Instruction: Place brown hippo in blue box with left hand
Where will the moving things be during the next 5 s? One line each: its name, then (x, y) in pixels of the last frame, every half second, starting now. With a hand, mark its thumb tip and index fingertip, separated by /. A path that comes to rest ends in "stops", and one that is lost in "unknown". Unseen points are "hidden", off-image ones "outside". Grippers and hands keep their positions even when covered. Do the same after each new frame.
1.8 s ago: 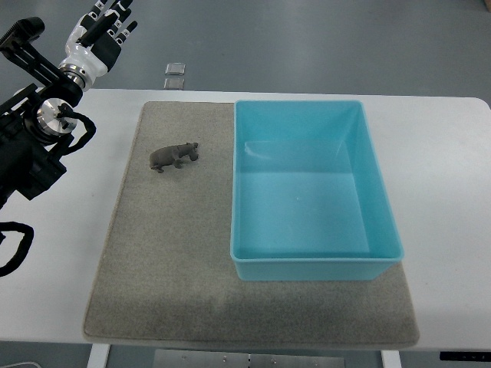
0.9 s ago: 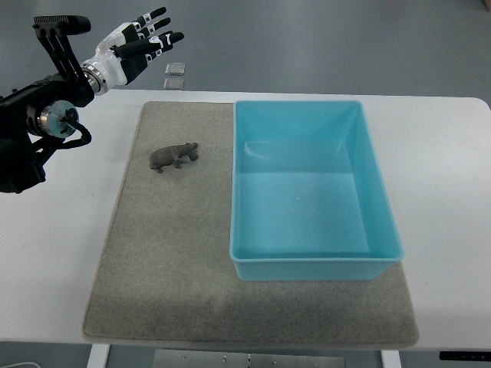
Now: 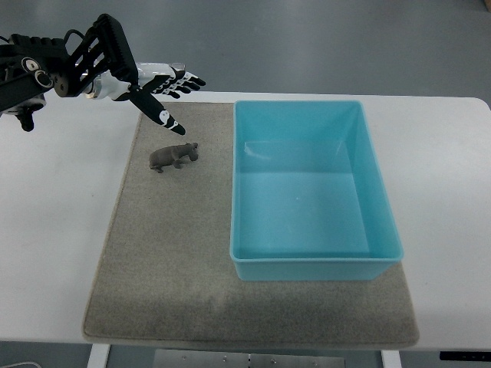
brown toy hippo: (174, 156) (174, 156) (174, 156) (173, 156) (172, 156) (167, 155) (164, 157) (166, 158) (173, 145) (181, 128) (196, 112)
black and white robot hand: (183, 133)/(204, 84) (176, 152)/(201, 107) (169, 172)/(198, 131) (170, 174)/(198, 139) (174, 171)/(199, 145) (178, 166)/(194, 153) (180, 164)/(190, 158) (184, 162)/(192, 156) (191, 144)/(198, 138) (197, 122)/(206, 116) (210, 105)/(221, 100)

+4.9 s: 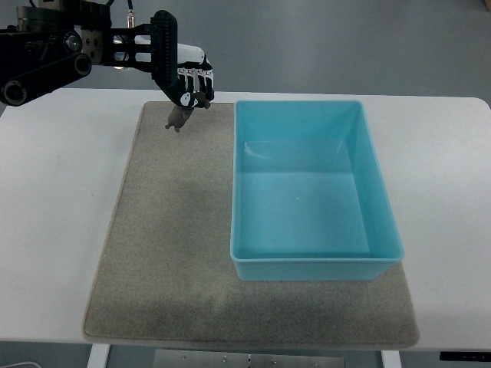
brown toy hippo: (186, 111) (229, 115) (272, 120) (308, 146) (337, 167) stops
black and white robot hand: (201, 104)/(211, 99) (244, 108)/(256, 102) (286, 113)/(301, 106) (292, 142)/(323, 115) (294, 162)/(339, 119) (268, 130)/(306, 81) (217, 79)/(235, 23) (210, 50)/(206, 10) (201, 21)/(178, 3) (194, 12)/(167, 3) (190, 18)/(170, 8)

